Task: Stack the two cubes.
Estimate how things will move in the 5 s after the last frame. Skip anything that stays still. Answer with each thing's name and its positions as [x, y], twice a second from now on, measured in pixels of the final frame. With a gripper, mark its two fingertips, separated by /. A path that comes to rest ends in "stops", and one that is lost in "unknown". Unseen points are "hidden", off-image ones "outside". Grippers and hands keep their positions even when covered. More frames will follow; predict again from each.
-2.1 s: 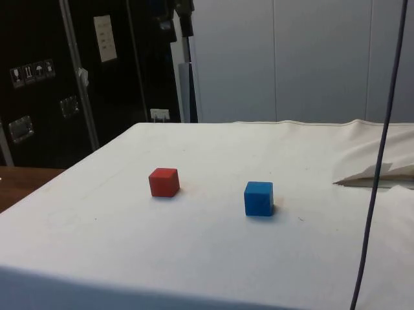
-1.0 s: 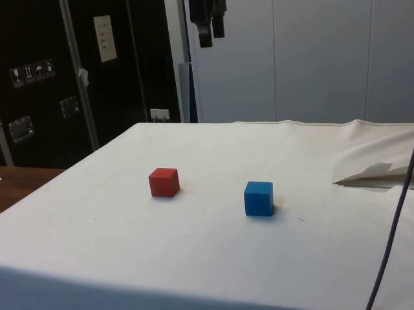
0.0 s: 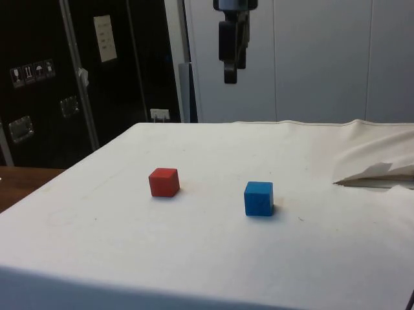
blue cube: [259, 198] [259, 198] [259, 198] [259, 198] [259, 198] [259, 198] [257, 197] [254, 185] [246, 166] [235, 153] [219, 144]
robot gripper: [230, 82]/[241, 67] [243, 114]/[251, 98] [252, 140]/[257, 122] [255, 168]/[260, 149] [258, 194]/[263, 173] [261, 204]/[265, 187] [261, 205]/[263, 191] [257, 194]/[259, 181] [249, 174]/[252, 163] [237, 160]/[242, 150] [220, 150]/[227, 141]

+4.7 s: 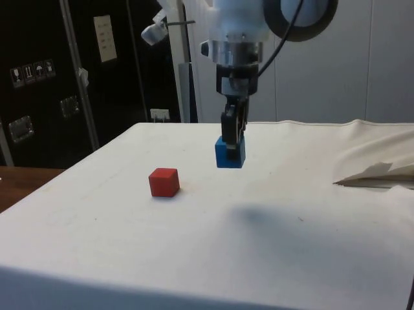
blue cube: [230, 152] [211, 139] [191, 132] [180, 138] [170, 143] [159, 149] [158, 156] [160, 160] stops
robot gripper: [232, 158]/[237, 148] [212, 145]/[219, 136] [190, 139]/[200, 130] [179, 144]/[189, 135] [168, 149]/[178, 140] [157, 154]/[168, 145] [155, 160]/[166, 151] [158, 165]/[169, 155] [160, 166]/[171, 157] [157, 165]/[174, 154] [154, 157]/[174, 146]

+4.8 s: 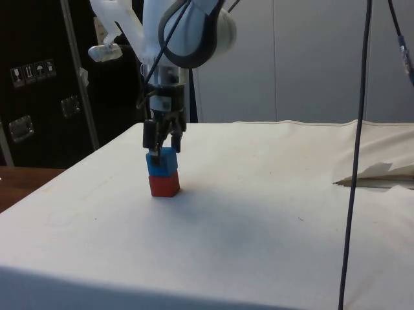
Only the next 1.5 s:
robot gripper: [155, 163]/[176, 152] [151, 148]/[172, 137] [149, 134]/[169, 123] [148, 125]/[169, 114]

